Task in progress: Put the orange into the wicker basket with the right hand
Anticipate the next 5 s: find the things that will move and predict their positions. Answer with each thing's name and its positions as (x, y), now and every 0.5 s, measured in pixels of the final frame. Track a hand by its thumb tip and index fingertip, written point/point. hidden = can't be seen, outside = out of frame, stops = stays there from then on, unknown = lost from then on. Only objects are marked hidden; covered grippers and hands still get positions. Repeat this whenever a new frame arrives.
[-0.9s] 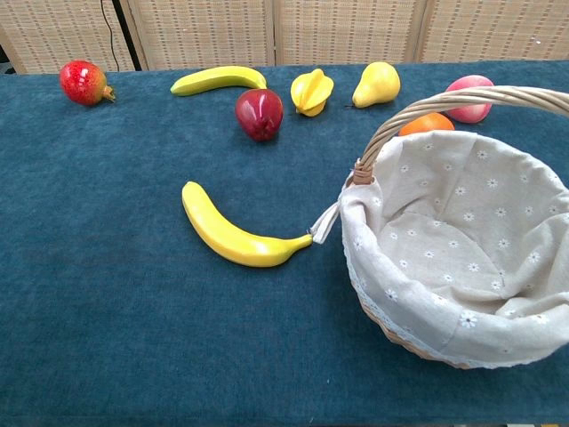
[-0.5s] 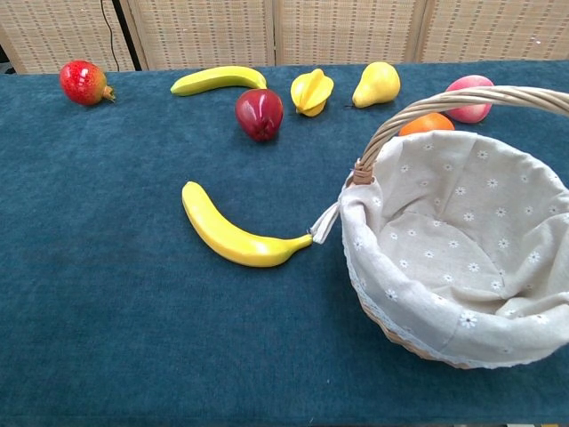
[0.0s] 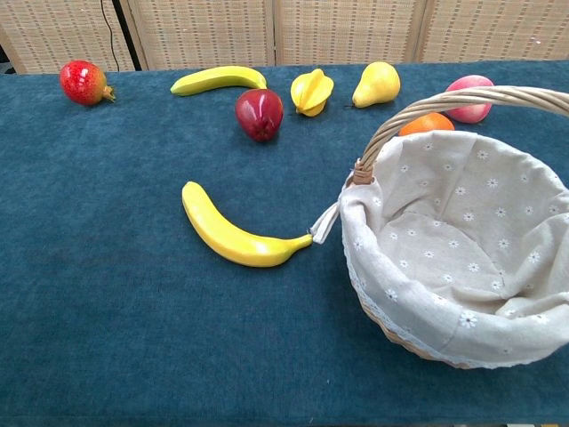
orange: (427, 139) (427, 139) (427, 139) (427, 139) (427, 139) (433, 139) (466, 143) (477, 115) (486, 85) (485, 76) (503, 60)
right robot hand: outside outside (567, 145)/(490, 68) (519, 148)/(434, 73) (473, 158)/(396, 87) (456, 160)/(397, 120) (461, 152)/(444, 131) (461, 134)/(464, 104) (459, 109)/(477, 67) (469, 91)/(480, 50) (482, 85)/(503, 28)

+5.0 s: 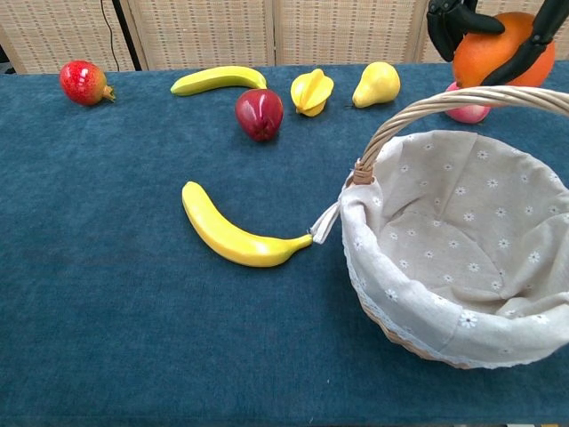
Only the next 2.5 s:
orange: (503, 60) (525, 56) (541, 66) (468, 196) (439, 279) (459, 287)
right robot hand: (482, 85)/(503, 28) (507, 85)/(537, 19) (532, 91)/(563, 26) (533, 104)/(484, 42) (524, 95)/(440, 39) (510, 70)/(446, 21)

